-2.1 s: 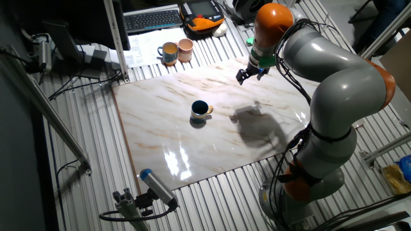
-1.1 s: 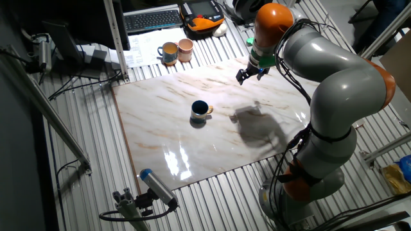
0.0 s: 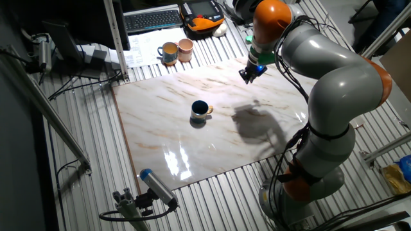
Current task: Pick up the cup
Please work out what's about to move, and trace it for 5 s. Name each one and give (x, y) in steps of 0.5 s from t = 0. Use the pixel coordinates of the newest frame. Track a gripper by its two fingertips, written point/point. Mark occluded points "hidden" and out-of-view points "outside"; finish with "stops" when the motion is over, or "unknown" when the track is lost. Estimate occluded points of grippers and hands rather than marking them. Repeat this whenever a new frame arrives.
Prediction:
gripper: (245, 82)/(249, 81) (247, 82)/(247, 82) (247, 82)/(247, 82) (247, 82)/(247, 82) (246, 82)/(246, 82) (244, 82)/(244, 82) (241, 82)/(241, 82) (237, 84)/(237, 84) (235, 86)/(235, 86) stops

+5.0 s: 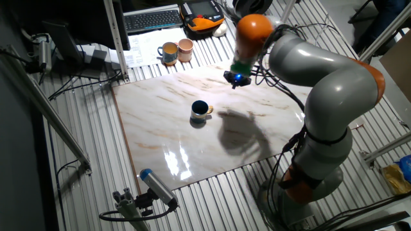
gripper: (233, 87)/(233, 87) (232, 89)/(232, 89) (231, 89)/(231, 89) (230, 92)/(230, 92) (229, 94)/(229, 94) (228, 96)/(228, 96) (228, 95)/(229, 97) (226, 94)/(228, 99) (225, 96)/(227, 101) (221, 97)/(223, 102) (221, 98)/(223, 103)

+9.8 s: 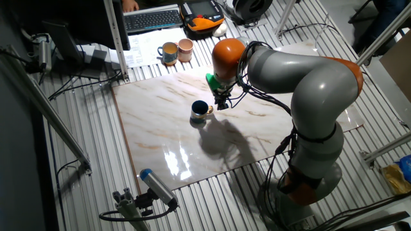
gripper: (216, 103)/(218, 108) (214, 102)/(216, 107) (212, 101)/(214, 105) (212, 100)/(214, 105) (211, 99)/(213, 104) (210, 98)/(213, 105) (209, 99)/(212, 107) (208, 99)/(212, 107) stops

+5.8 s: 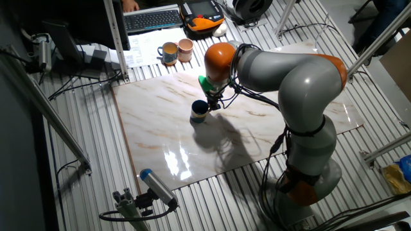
cream and blue mug with dark teal interior: (200, 111) (200, 112) (201, 113) (201, 113) (203, 112) (205, 111) (206, 110) (210, 108) (215, 106) (218, 106) (221, 106)
gripper: (208, 104)/(211, 108) (209, 105)/(211, 109) (210, 106)/(211, 109) (210, 107)/(211, 109) (212, 105)/(213, 108) (214, 102)/(216, 105) (216, 103)/(217, 106) (221, 103)/(222, 106) (226, 103)/(227, 106) (229, 104)/(230, 106) (230, 102)/(231, 105)

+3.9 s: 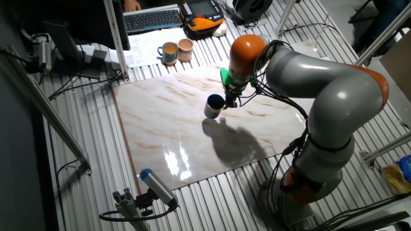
cream and blue mug with dark teal interior: (215, 106) (217, 106) (220, 106) (222, 107) (223, 107) (224, 107) (225, 108) stops
gripper: (226, 102)/(226, 105) (228, 104)/(229, 107) (229, 103)/(230, 106) (233, 102)/(234, 105) (233, 102)/(234, 104) (235, 101)/(236, 104) stops

